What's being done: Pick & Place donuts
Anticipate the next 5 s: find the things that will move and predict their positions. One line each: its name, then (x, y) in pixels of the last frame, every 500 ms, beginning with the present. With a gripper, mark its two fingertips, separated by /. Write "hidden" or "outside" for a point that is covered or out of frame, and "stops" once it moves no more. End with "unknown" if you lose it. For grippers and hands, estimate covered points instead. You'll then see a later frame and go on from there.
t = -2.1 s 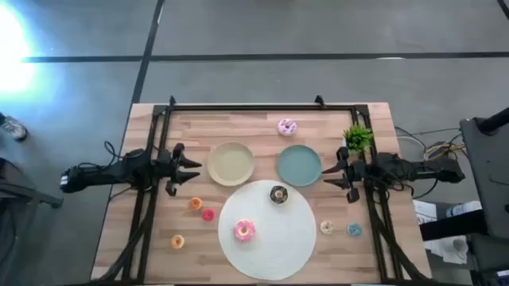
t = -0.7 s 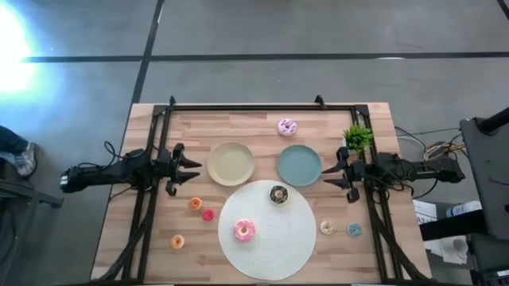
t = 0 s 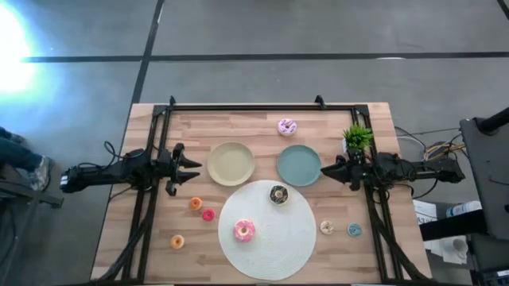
robot's right gripper: (322, 172)/(321, 170) (326, 148)/(325, 149) (319, 172)/(320, 173) (332, 208)/(336, 203) (331, 228)/(335, 220) (324, 227)/(328, 219) (325, 225)/(328, 221) (319, 185)/(319, 185) (309, 173)/(312, 171) (310, 173)/(316, 167) (307, 176)/(312, 169)

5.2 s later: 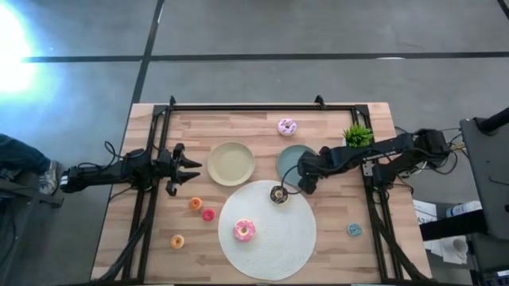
robot's left gripper: (202, 168)/(201, 174) (191, 139)/(188, 140) (225, 144)/(227, 147) (268, 159)/(270, 164) (294, 168)/(296, 173) (295, 173)/(297, 178) (281, 172)/(283, 177) (276, 170)/(278, 176) (276, 171)/(278, 176) (276, 173)/(278, 178) (273, 175)/(275, 180)
robot's right gripper: (306, 175)/(310, 169) (304, 174)/(308, 167) (303, 174)/(309, 169) (301, 174)/(308, 172) (298, 170)/(304, 169) (300, 172)/(306, 170) (335, 193)/(340, 187) (355, 226)/(356, 217) (355, 233)/(356, 224) (353, 232)/(354, 226) (331, 211)/(331, 211)

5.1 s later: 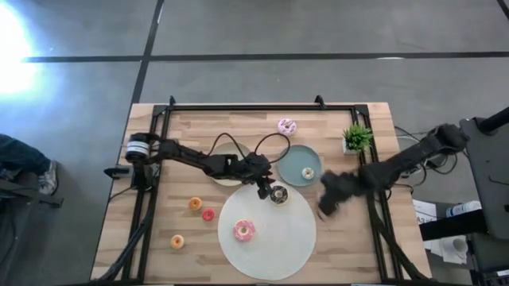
small white donut: (308, 173) (308, 173) (300, 177) stops
purple striped donut: (287, 127) (287, 127) (287, 127) (287, 127) (287, 127) (287, 127) (287, 127) (287, 127) (287, 127) (286, 128) (263, 140)
robot's left gripper: (273, 174)/(275, 179) (270, 169)/(273, 175) (270, 169)/(273, 175) (271, 166)/(274, 171) (261, 154)/(263, 159) (246, 153)/(250, 158) (238, 154)/(242, 159) (234, 157)/(238, 161) (234, 156)/(238, 160) (233, 155)/(237, 159) (219, 151)/(223, 156)
robot's right gripper: (323, 199)/(323, 199) (310, 163)/(311, 163) (304, 163)/(308, 160) (306, 159)/(313, 154) (296, 135)/(304, 132) (286, 126)/(293, 122) (289, 123)/(296, 120) (289, 122)/(296, 118) (289, 127)/(296, 123) (288, 130)/(291, 129) (267, 135)/(267, 135)

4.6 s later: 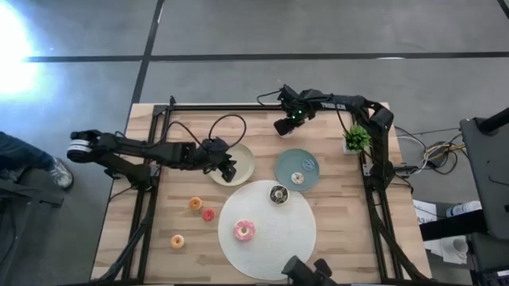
purple striped donut: (286, 128) (257, 143) (241, 160) (240, 164) stops
robot's left gripper: (232, 157)/(236, 161) (215, 150)/(220, 154) (210, 153)/(214, 157) (211, 161)/(215, 166) (219, 167)/(222, 170) (220, 170)/(223, 175) (219, 173)/(222, 177) (219, 173)/(222, 177) (219, 173)/(222, 177) (217, 172)/(220, 176) (207, 173)/(210, 176)
robot's right gripper: (287, 130)/(289, 129) (259, 142)/(260, 142) (240, 165)/(242, 164) (240, 164)/(245, 157) (254, 169)/(256, 160) (282, 198)/(279, 188) (282, 207)/(278, 197) (284, 208)/(281, 198) (281, 201)/(280, 198) (248, 173)/(248, 173) (224, 155)/(224, 155)

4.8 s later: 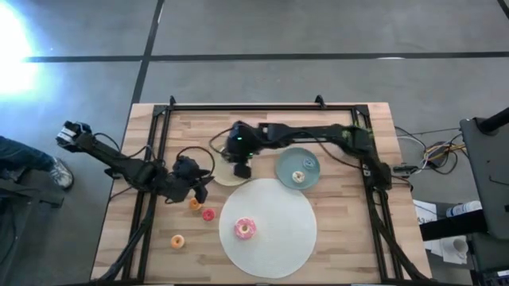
pink sprinkled donut: (245, 228) (245, 228) (245, 228) (245, 228) (245, 228) (245, 228) (245, 228) (245, 224) (240, 195) (235, 171) (235, 174)
robot's left gripper: (211, 172)/(213, 176) (206, 171)/(209, 174) (205, 170)/(208, 174) (206, 179)/(208, 182) (219, 191)/(220, 196) (238, 213)/(239, 218) (245, 218)/(247, 227) (244, 219)/(246, 224) (238, 188)/(238, 189) (225, 166)/(225, 166) (231, 169)/(234, 174)
robot's right gripper: (230, 160)/(230, 159) (222, 158)/(223, 156) (225, 159)/(226, 150) (233, 167)/(231, 156) (259, 170)/(261, 159) (287, 179)/(291, 168) (300, 181)/(304, 170) (300, 182)/(304, 172) (300, 180)/(304, 170) stops

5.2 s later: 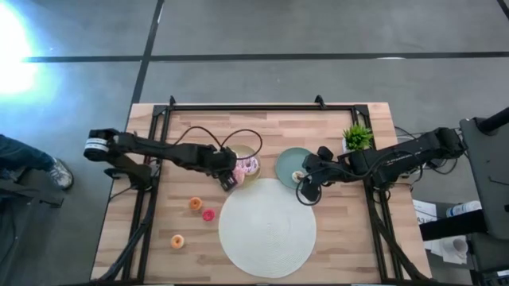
small orange donut: (196, 203) hidden hidden hidden hidden hidden (249, 193) (267, 194) (268, 192) (271, 192) (274, 192)
robot's left gripper: (228, 167)/(232, 172) (214, 193)/(215, 200) (198, 199)/(202, 203) (195, 205)/(199, 208) (195, 203)/(198, 205) (224, 202)/(224, 202) (250, 192)/(250, 192) (266, 193)/(266, 193) (266, 192)/(266, 192) (267, 190)/(267, 190) (263, 179)/(265, 182)
robot's right gripper: (298, 178)/(303, 168) (299, 178)/(304, 168) (299, 178)/(304, 168) (300, 178)/(304, 168) (299, 176)/(304, 166) (287, 183)/(289, 172) (280, 191)/(277, 177) (274, 196)/(269, 183) (273, 198)/(269, 187) (271, 195)/(270, 190) (284, 187)/(284, 186)

